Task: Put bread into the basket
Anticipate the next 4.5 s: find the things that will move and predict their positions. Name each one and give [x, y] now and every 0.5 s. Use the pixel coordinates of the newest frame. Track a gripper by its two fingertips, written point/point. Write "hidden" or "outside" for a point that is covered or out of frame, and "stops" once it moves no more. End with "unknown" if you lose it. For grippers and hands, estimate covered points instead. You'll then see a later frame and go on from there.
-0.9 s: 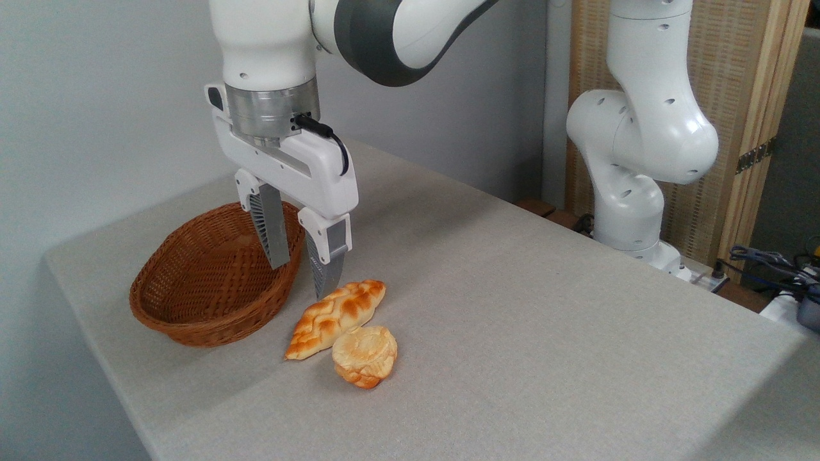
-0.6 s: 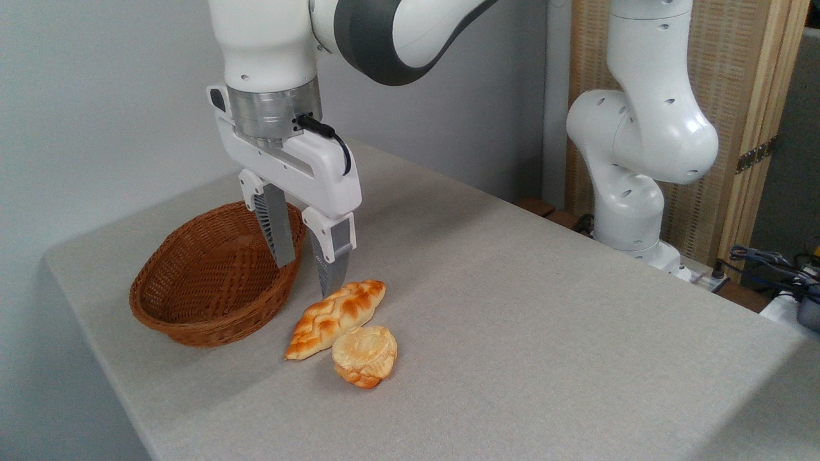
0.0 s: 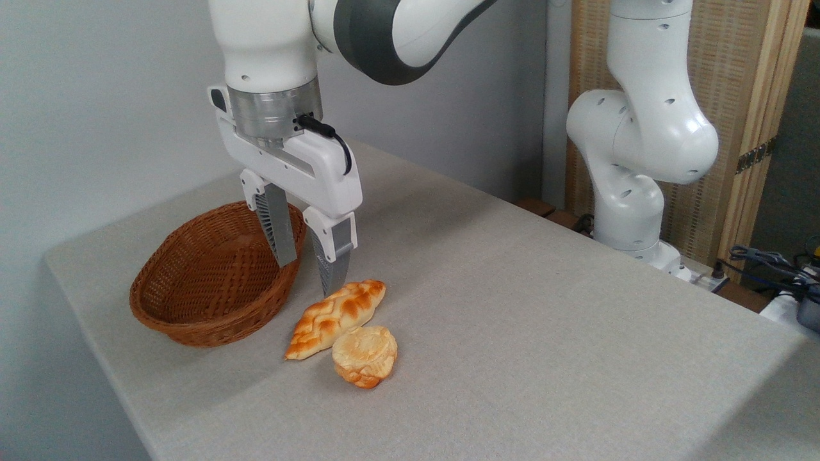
round bread roll: [365, 356] [365, 356] [365, 356] [363, 356] [361, 355] [342, 344] [259, 292] [217, 286] [234, 291] [234, 291]
robot gripper: [288, 264]/[332, 295] [295, 265]/[337, 296] [327, 301]/[364, 334] [334, 315]/[367, 345] [341, 328]/[369, 356] [331, 330]/[355, 354] [251, 281]/[272, 302] [199, 251]/[232, 282] [192, 252]/[232, 286] [282, 274]/[318, 305]

